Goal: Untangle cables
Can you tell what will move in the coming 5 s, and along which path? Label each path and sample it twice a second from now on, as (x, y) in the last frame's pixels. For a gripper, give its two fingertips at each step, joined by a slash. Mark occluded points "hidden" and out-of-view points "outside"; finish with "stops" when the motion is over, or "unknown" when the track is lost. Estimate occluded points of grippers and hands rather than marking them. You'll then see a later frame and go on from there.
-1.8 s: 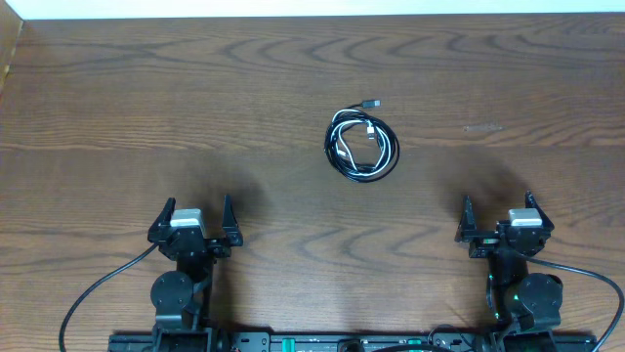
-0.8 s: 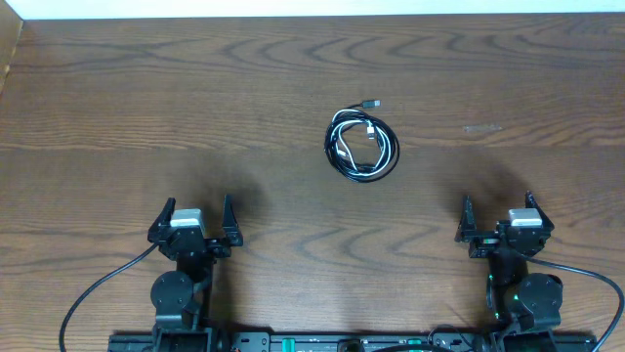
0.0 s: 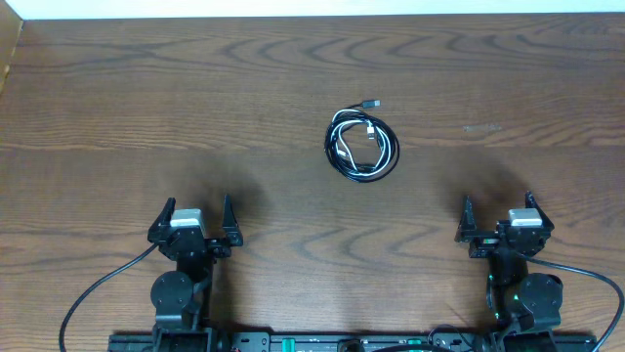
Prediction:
robot's left gripper: (175, 200)/(226, 197) (175, 200)/(226, 197) (175, 200)/(226, 197) (175, 200)/(226, 197) (175, 200)/(226, 197) (175, 200)/(226, 197) (175, 200)/(226, 197) (175, 200)/(226, 197) (175, 200)/(226, 197) (167, 223)/(222, 220) (145, 231)/(210, 231)

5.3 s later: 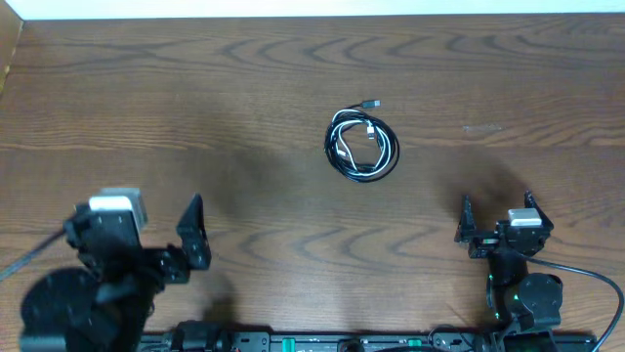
robot's left gripper: (127, 198)/(198, 197) (131, 175)/(201, 174) (131, 175)/(201, 175) (132, 180)/(201, 179) (146, 180)/(214, 186) (153, 177)/(219, 184) (162, 170)/(225, 176) (177, 160)/(205, 163) (177, 122)/(235, 129) (252, 95)/(299, 111) (304, 107)/(340, 128)
robot's right gripper: (466, 197)/(523, 195) (466, 197)/(523, 195) (457, 208)/(512, 201) (499, 240)/(569, 230) (498, 202)/(573, 183) (476, 150)/(543, 124) (486, 147)/(550, 129) (490, 138)/(560, 127) (490, 133)/(560, 124) (477, 118)/(540, 111) (457, 118)/(515, 104)

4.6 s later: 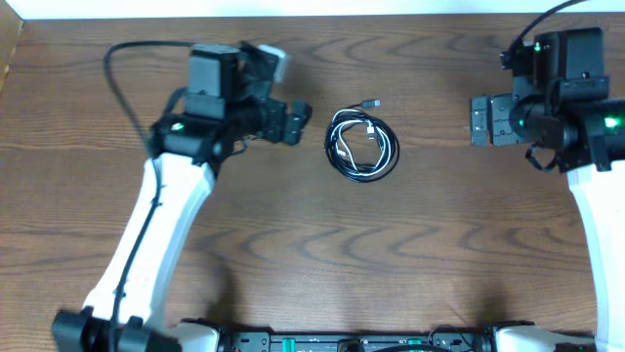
robot's left gripper: (267, 92)/(312, 110) (306, 111)/(342, 131) (315, 105)/(346, 124) (323, 115)/(349, 131) (324, 117)/(348, 131) (333, 127)/(348, 136) (337, 117)/(348, 124) (331, 103)/(348, 114) (330, 119)/(347, 130) (330, 126)/(345, 136) (333, 128)/(345, 135)
robot's right gripper: (474, 117)/(536, 109) (455, 119)/(512, 104) (449, 128)/(504, 113) (446, 134)/(500, 119) (445, 136)/(498, 121) stops

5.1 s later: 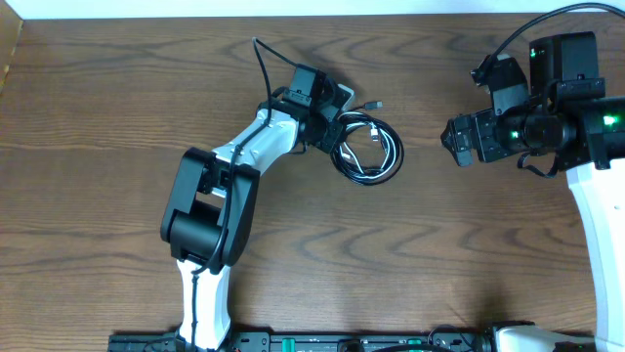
black cable: (366, 147) (359, 134) (352, 122) (353, 110) (361, 100) (359, 103) (356, 103) (356, 107) (356, 111) (359, 117) (352, 96)
white cable: (367, 146) (363, 138) (358, 132) (354, 129) (362, 119) (361, 121) (358, 123) (362, 126) (362, 129) (363, 134) (422, 122)
robot's left gripper: (333, 130)/(345, 136) (339, 136)/(340, 137) (338, 84)/(339, 85) (346, 75)/(348, 76) (341, 64)/(343, 65) (346, 67)/(347, 68) (347, 68)/(349, 69) (347, 71)/(349, 72) (347, 72)/(349, 73) (335, 75)/(337, 76) (253, 54)/(255, 54)
robot's right gripper: (444, 140)/(497, 124) (444, 139)/(497, 124) (442, 134)/(495, 122) (423, 144)/(469, 133) (402, 147)/(441, 134) (388, 138)/(421, 123) (360, 138)/(396, 120) (364, 135)/(400, 120) (388, 128)/(393, 126) (406, 128)/(406, 128) (557, 132)/(557, 132)

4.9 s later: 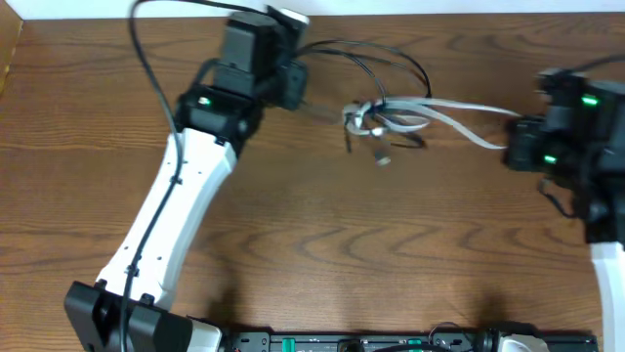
black cable: (369, 98) (284, 90) (198, 82) (219, 84) (240, 86) (312, 86) (338, 79) (333, 71) (328, 70) (324, 70) (321, 69)
white cable: (420, 120) (430, 129) (439, 138) (442, 137) (444, 135) (416, 159) (400, 167) (389, 161) (380, 160) (374, 160) (374, 162)
robot's left gripper: (282, 60)/(284, 61) (178, 50)/(180, 50) (129, 57)/(131, 56) (132, 56)/(135, 56) (206, 49)/(208, 49) (301, 51)/(303, 52) (303, 39)/(305, 40) (293, 29)/(296, 30) (289, 27)/(291, 28) (288, 26)/(291, 27) (281, 26)/(284, 26)
robot's right gripper: (519, 127)/(519, 127) outside outside outside (604, 138)/(604, 138) (550, 126)/(586, 138) (447, 130)/(475, 125) (378, 150)/(399, 138) (338, 162)/(351, 146) (320, 156)/(327, 143) (338, 150)/(338, 150)

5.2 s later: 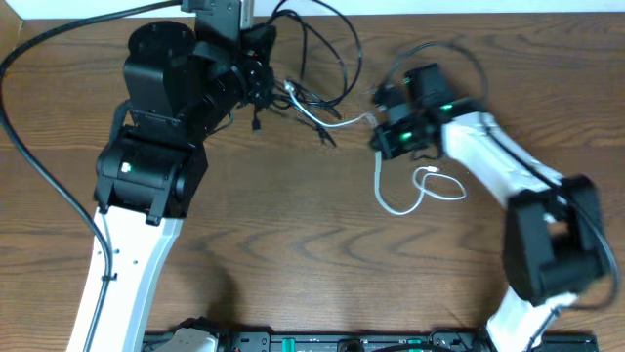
black cable: (310, 72) (313, 74) (246, 76) (292, 86) (294, 98) (290, 102) (290, 105) stops
white cable: (383, 161) (437, 133) (501, 158) (480, 161) (474, 148) (530, 134) (571, 125) hidden (618, 202) (622, 205) (620, 207)
robot's left gripper: (268, 29)/(270, 30) (254, 33)/(256, 33) (218, 37)/(220, 37) (258, 45)/(260, 45) (275, 60)/(277, 60) (275, 65)/(277, 65) stops
robot's right gripper: (374, 143)/(374, 143) (490, 115)/(490, 115) (542, 125)/(542, 125) (505, 123)/(505, 123) (491, 114)/(491, 114) (581, 72)/(581, 72) outside outside outside outside outside

